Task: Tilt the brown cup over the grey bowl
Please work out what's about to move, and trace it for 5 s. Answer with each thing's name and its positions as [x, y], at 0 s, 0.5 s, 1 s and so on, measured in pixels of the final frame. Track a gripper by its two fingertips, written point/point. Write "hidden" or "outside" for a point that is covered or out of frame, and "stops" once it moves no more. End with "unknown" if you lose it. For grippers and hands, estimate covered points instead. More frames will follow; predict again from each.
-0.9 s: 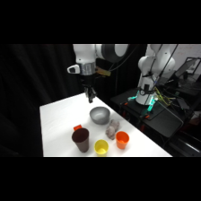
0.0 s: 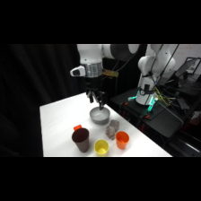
brown cup: [81, 139] [81, 139] [81, 139] [81, 139] [81, 140] [82, 133] [83, 120] [85, 108] [89, 104] [93, 100] [97, 97]
gripper: [92, 103]/[102, 110] [87, 113]/[99, 121] [78, 128]/[88, 140] [80, 135]/[89, 148] [85, 141]/[91, 152] [83, 146]/[84, 147] [82, 135]/[83, 136] [87, 109]/[87, 110] [93, 97]/[94, 98] [98, 91]/[99, 91] [98, 92]/[98, 91]

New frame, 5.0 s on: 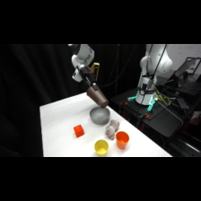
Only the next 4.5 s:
brown cup: [97, 97] [94, 98] [90, 100] [86, 103] [78, 113] [72, 123] [74, 136] [80, 142] [79, 141] [79, 140]
gripper: [98, 92]/[98, 91] [94, 90]/[94, 89] [91, 90]/[91, 90] [89, 99]/[89, 99] [83, 114]/[83, 114] [74, 123]/[75, 124] [77, 141]/[78, 142] [83, 147]/[83, 148] [81, 145]/[82, 147] [75, 132]/[79, 147]

